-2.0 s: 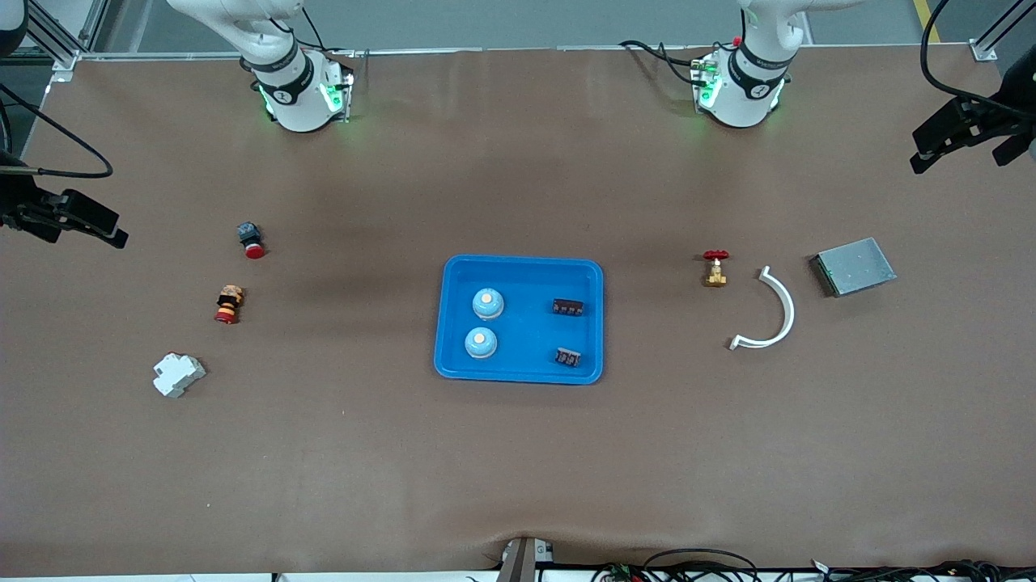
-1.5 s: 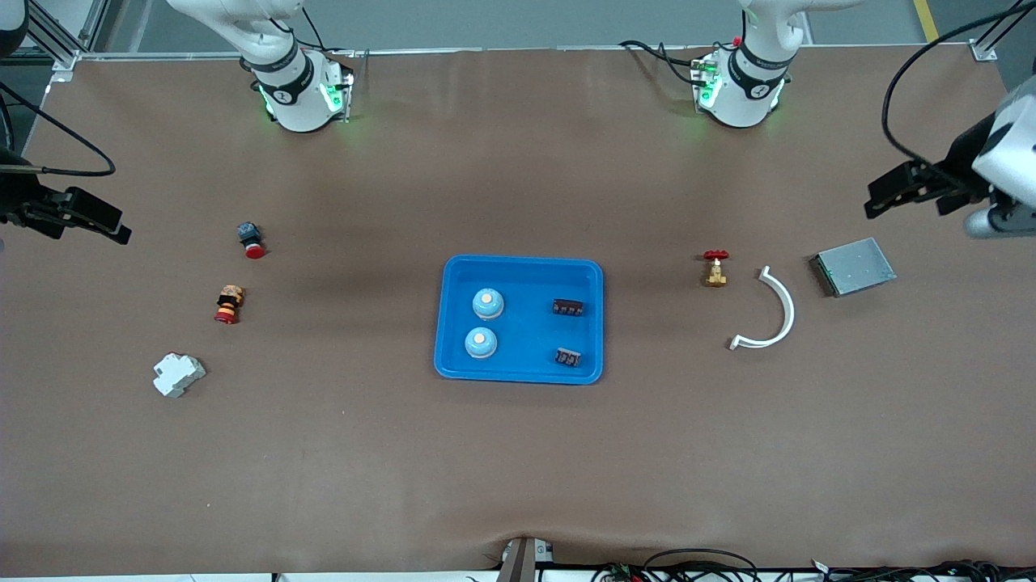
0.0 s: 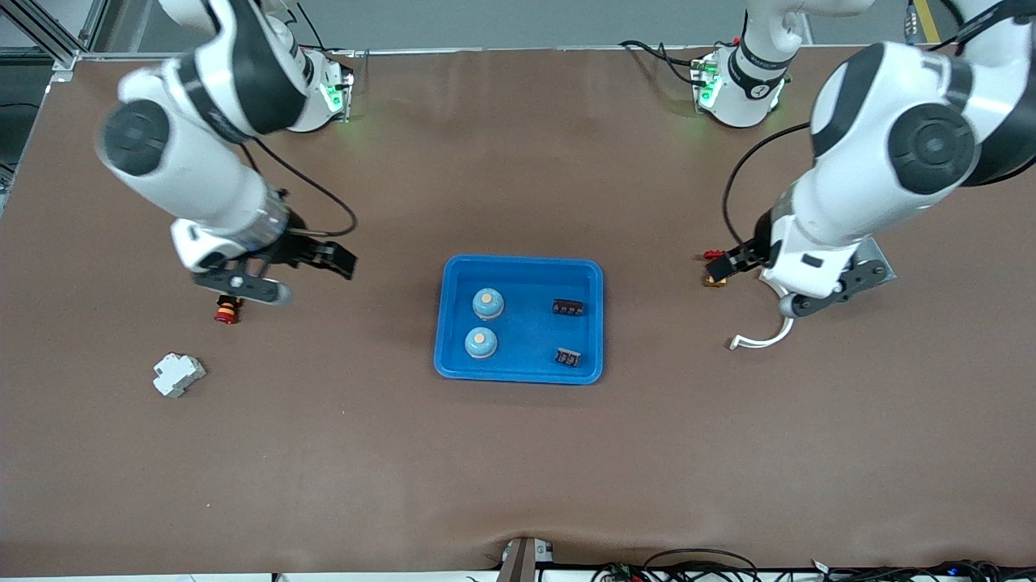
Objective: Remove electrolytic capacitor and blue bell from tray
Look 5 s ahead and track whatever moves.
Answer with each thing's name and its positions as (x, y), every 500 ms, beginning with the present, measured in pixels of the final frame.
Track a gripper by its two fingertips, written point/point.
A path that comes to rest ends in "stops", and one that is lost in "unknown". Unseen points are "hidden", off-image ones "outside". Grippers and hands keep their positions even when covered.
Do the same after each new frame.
light blue bell: (487, 302) (487, 302) (487, 302) (487, 302) (487, 302) (487, 302) (487, 302) (487, 302) hidden (358, 301) (323, 303)
black electrolytic capacitor: (567, 307) (567, 307) (567, 307) (567, 307) (567, 307) (567, 307) (567, 307) (567, 307) (576, 311) (650, 310) (716, 303)
robot's left gripper: (717, 275)/(768, 251) (664, 291)/(707, 264) (652, 297)/(687, 265) (618, 311)/(641, 274) (582, 322)/(594, 287) (576, 325)/(583, 296) (571, 321)/(576, 299) (569, 319)/(572, 307) (571, 323)/(575, 311) (654, 319)/(659, 306) (748, 309)/(754, 296)
robot's right gripper: (299, 263)/(348, 273) (395, 268)/(439, 281) (436, 279)/(476, 293) (457, 293)/(496, 309) (459, 298)/(498, 314) (466, 296)/(503, 310) (467, 295)/(503, 309) (477, 303)/(504, 313) (455, 303)/(484, 312) (358, 300)/(390, 304) (302, 301)/(333, 300)

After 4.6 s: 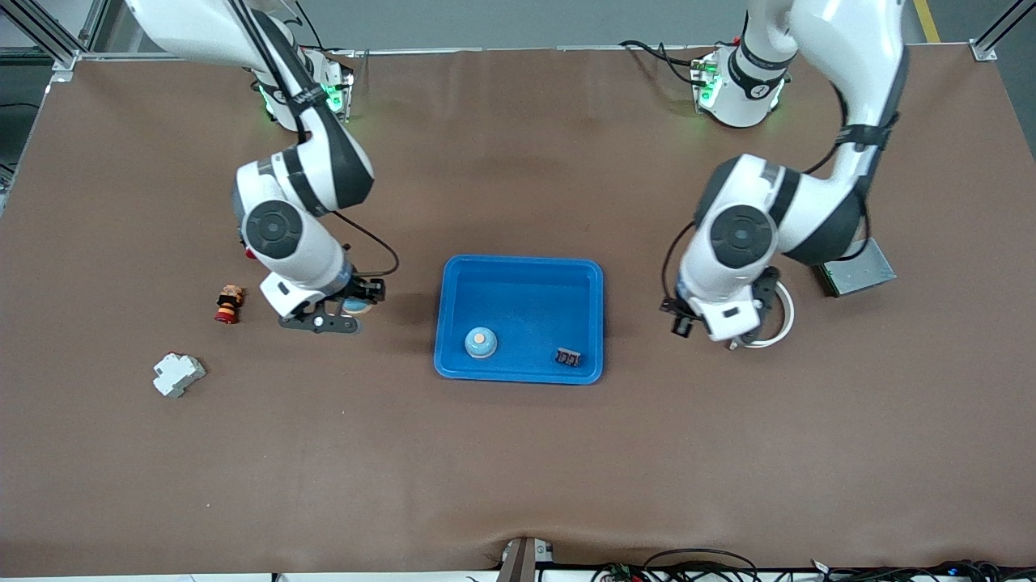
light blue bell: (358, 301) (311, 304) (285, 309) (277, 314) stops
black electrolytic capacitor: (675, 309) (731, 301) (754, 299) (754, 301) hidden hidden hidden (754, 301) stops
robot's left gripper: (680, 318)/(686, 305) (763, 307)/(769, 295) (760, 308)/(766, 297) (759, 311)/(766, 299) (763, 333)/(781, 297) (715, 344)/(733, 303) (637, 370)/(653, 328) (585, 375)/(604, 337) (568, 360)/(583, 331) (564, 360)/(579, 333) (565, 365)/(578, 340)
robot's right gripper: (342, 297)/(374, 299) (291, 303)/(321, 301) (264, 309)/(294, 305) (263, 315)/(292, 311) (266, 317)/(294, 313) (258, 319)/(298, 314) (297, 321)/(341, 322) (378, 306)/(421, 316) (437, 315)/(477, 330) (455, 321)/(494, 337) (460, 330)/(498, 346)

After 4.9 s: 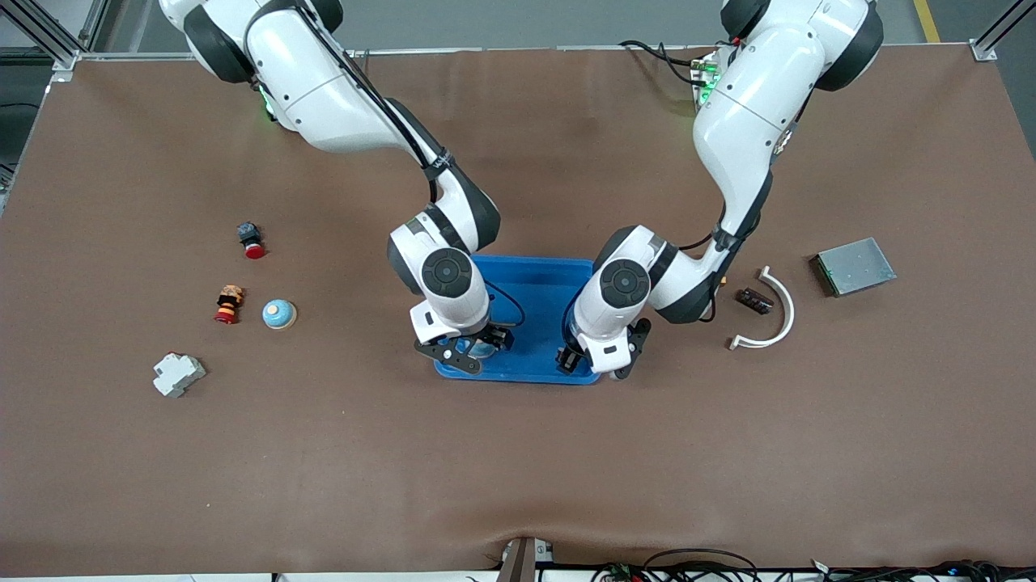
light blue bell: (481, 343) (481, 343) (481, 343) (481, 343) (445, 354) (392, 363) (334, 366) (294, 369) (274, 370) (262, 372) (261, 372)
black electrolytic capacitor: (567, 357) (567, 357) (627, 353) (724, 348) (795, 349) (815, 353) stops
robot's left gripper: (565, 365)/(578, 339) (566, 361)/(573, 348) (595, 364)/(600, 349) (718, 341)/(727, 326) (814, 338)/(825, 325) (811, 356)/(821, 345) (806, 360)/(823, 342) (810, 386)/(842, 355) (853, 376)/(897, 349) (912, 320)/(971, 296) (906, 275)/(974, 261)
robot's right gripper: (459, 329)/(498, 345) (460, 332)/(498, 347) (468, 337)/(495, 348) (465, 332)/(492, 343) (445, 339)/(474, 349) (374, 357)/(405, 361) (315, 364)/(346, 362) (279, 367)/(309, 362) (263, 370)/(291, 362) (246, 373)/(275, 364) (245, 375)/(273, 367)

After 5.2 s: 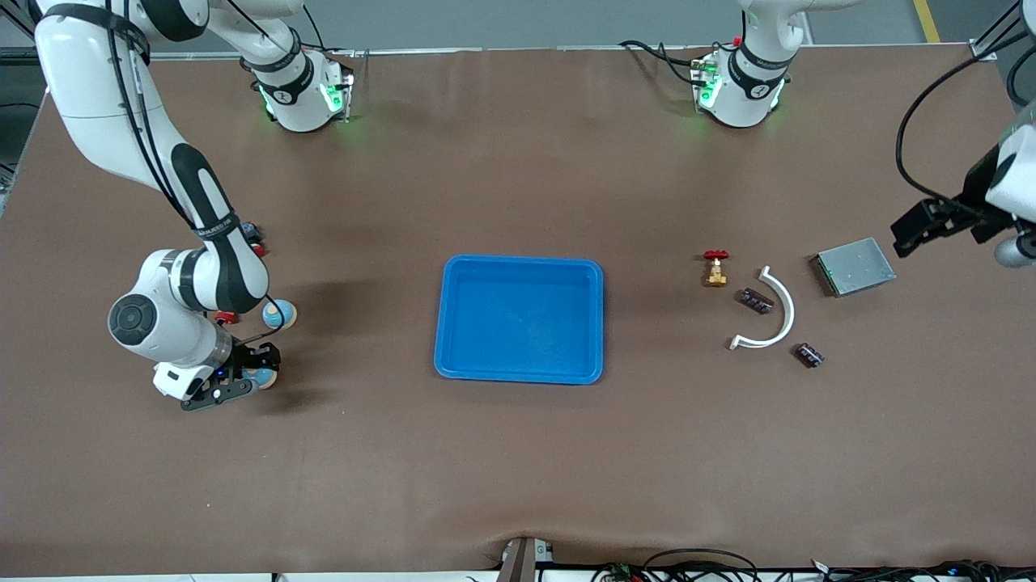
robot's left gripper: (900, 252)/(971, 238) (900, 207)/(971, 193) (917, 200)/(988, 187) (918, 193)/(989, 181) (914, 193)/(985, 181) (913, 193)/(984, 181) (908, 192)/(979, 181) (902, 192)/(973, 182) (903, 190)/(975, 180) (904, 187)/(976, 177) (910, 180)/(983, 170)
robot's right gripper: (246, 376)/(275, 367) (247, 375)/(275, 366) (248, 375)/(276, 366) (239, 379)/(280, 366) (226, 373)/(269, 359) (210, 353)/(257, 341) (166, 301)/(221, 295) (99, 273)/(160, 271) (71, 263)/(133, 262) (53, 253)/(117, 253) (67, 249)/(130, 251)

